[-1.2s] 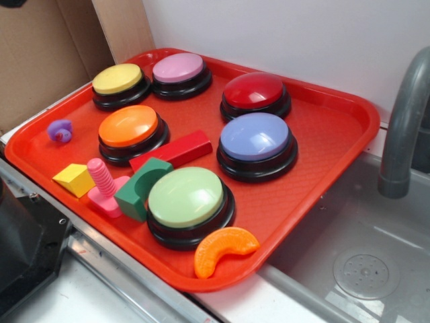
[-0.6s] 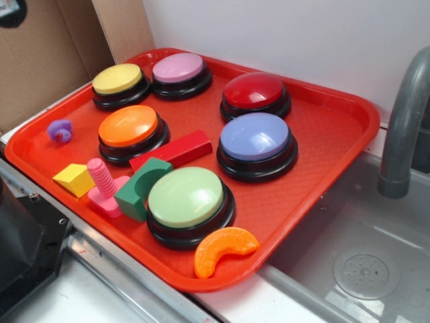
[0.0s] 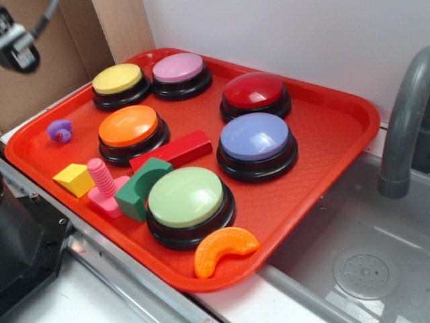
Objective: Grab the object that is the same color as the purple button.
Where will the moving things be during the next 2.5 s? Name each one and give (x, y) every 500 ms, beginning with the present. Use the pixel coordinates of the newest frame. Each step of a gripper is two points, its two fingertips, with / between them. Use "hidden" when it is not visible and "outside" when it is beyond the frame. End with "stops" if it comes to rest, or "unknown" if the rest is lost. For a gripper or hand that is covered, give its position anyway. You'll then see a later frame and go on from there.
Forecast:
small purple rubber duck: (60, 131) (60, 131) (60, 131) (60, 131) (57, 125) (55, 119)
robot's right gripper: (1, 58)/(31, 68) (18, 87)/(55, 98) (37, 123)/(77, 133) (41, 131)/(81, 139) (48, 133)/(74, 138) (61, 111)/(85, 115)

